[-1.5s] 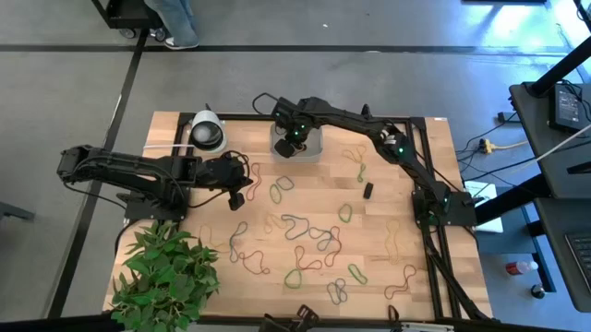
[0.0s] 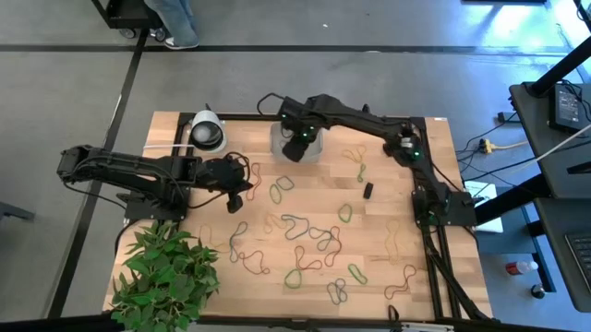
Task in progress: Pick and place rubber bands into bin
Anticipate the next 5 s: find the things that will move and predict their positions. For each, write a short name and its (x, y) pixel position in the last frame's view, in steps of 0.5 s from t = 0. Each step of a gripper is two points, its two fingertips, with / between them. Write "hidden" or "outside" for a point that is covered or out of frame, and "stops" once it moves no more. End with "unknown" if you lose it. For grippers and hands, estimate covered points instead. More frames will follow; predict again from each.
robot's left gripper: (253, 187)/(253, 187) (253, 190)/(253, 190) (255, 187)/(255, 187) (256, 189)/(258, 192) (249, 188)/(255, 192) (249, 190)/(252, 192) (253, 195)/(253, 195) (264, 184)/(264, 184) (280, 133)/(280, 133) (293, 126)/(293, 126) (297, 136)/(298, 136)
robot's right gripper: (298, 147)/(300, 144) (327, 174)/(328, 173) (360, 207)/(360, 207) (364, 210)/(364, 210) (363, 210)/(363, 210) (364, 211)/(364, 211) (364, 211)/(364, 211) (363, 211)/(363, 210) (363, 210)/(363, 210) (360, 204)/(360, 203) (360, 201)/(360, 201)

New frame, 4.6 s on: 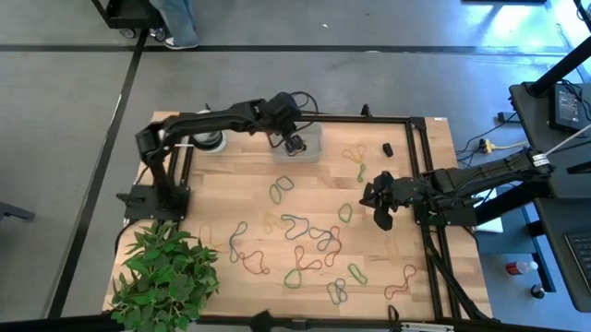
robot's left gripper: (296, 127)/(296, 127) (297, 138)/(297, 138) (291, 140)/(295, 146) (292, 139)/(297, 145) (288, 151)/(292, 156) (277, 185)/(277, 185) (256, 193)/(256, 193) (244, 193)/(244, 193) stops
robot's right gripper: (360, 204)/(360, 203) (360, 200)/(360, 200) (360, 200)/(360, 200) (360, 200)/(360, 200) (360, 200)/(360, 200) (359, 200)/(360, 200) (359, 200)/(359, 199) (350, 207)/(350, 207) (332, 222)/(332, 222) (321, 233)/(323, 230) (323, 237)/(323, 236)

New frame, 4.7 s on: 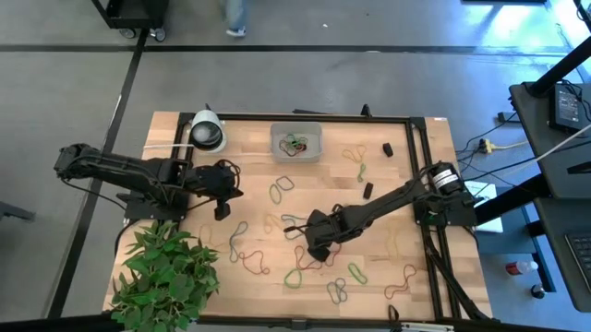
robot's left gripper: (243, 195)/(243, 195) (243, 197)/(243, 197) (243, 197)/(243, 197) (243, 196)/(243, 196) (244, 186)/(244, 187) (243, 182)/(243, 182) (242, 181)/(242, 181) (243, 182)/(243, 182) (243, 182)/(243, 182) (243, 182)/(243, 182) (243, 187)/(243, 187)
robot's right gripper: (320, 237)/(323, 233) (325, 236)/(325, 236) (324, 225)/(324, 225) (334, 185)/(334, 185) (316, 130)/(316, 130) (304, 131)/(304, 131) (303, 144)/(303, 143) (302, 146)/(305, 141) (299, 136)/(302, 130) (308, 141)/(308, 141) (329, 186)/(329, 186)

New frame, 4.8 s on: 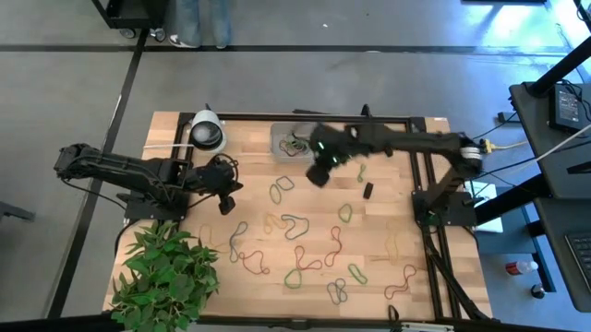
robot's left gripper: (243, 187)/(243, 187) (243, 190)/(243, 190) (249, 200)/(249, 200) (247, 220)/(247, 220) (240, 239)/(241, 240) (237, 246)/(241, 250) (244, 253)/(247, 258) (245, 257)/(245, 257) (263, 248)/(263, 248) (283, 215)/(283, 215) (286, 168)/(286, 168)
robot's right gripper: (317, 166)/(317, 166) (344, 208)/(344, 208) (348, 217)/(348, 216) stops

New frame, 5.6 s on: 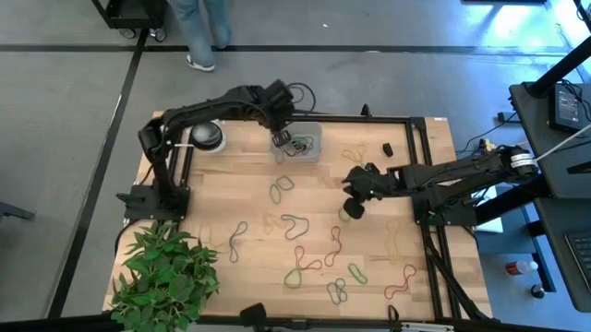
robot's left gripper: (284, 127)/(284, 127) (286, 132)/(286, 132) (288, 122)/(288, 122) (290, 142)/(290, 142) (288, 149)/(288, 149) (283, 145)/(286, 151) (286, 141)/(290, 145) (284, 174)/(284, 174) (267, 207)/(268, 207) (253, 207)/(253, 207) (252, 208)/(252, 208)
robot's right gripper: (344, 191)/(344, 191) (344, 186)/(344, 185) (343, 185)/(343, 185) (343, 182)/(344, 182) (341, 180)/(341, 179) (341, 180)/(341, 180) (343, 189)/(344, 188) (349, 209)/(349, 209) (350, 223)/(350, 223) (346, 224)/(346, 224) (331, 233)/(331, 233)

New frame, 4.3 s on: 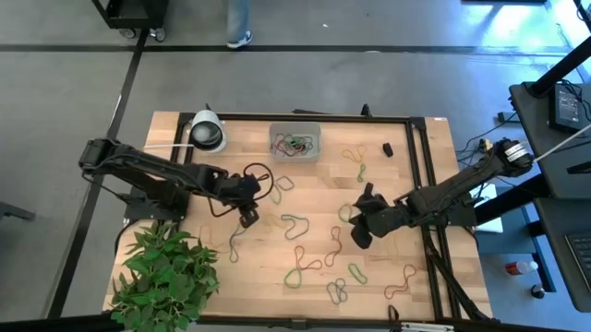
blue rubber band: (295, 226) (295, 226) (295, 226) (295, 226) (296, 226) (297, 225) hidden hidden hidden hidden (301, 145)
robot's left gripper: (257, 207)/(257, 207) (253, 207)/(253, 208) (252, 209)/(252, 209) (252, 209)/(252, 209) (252, 209)/(252, 209) (252, 209)/(252, 209) (253, 204)/(253, 204) (259, 190)/(259, 190) stops
robot's right gripper: (350, 223)/(350, 222) (335, 230)/(335, 230) (319, 237)/(319, 237) (302, 225)/(306, 221) (306, 223)/(308, 221) (311, 212)/(311, 212) (305, 153)/(305, 153) (309, 126)/(309, 126) (308, 138)/(308, 138) (307, 141)/(310, 136) (319, 141)/(320, 141)

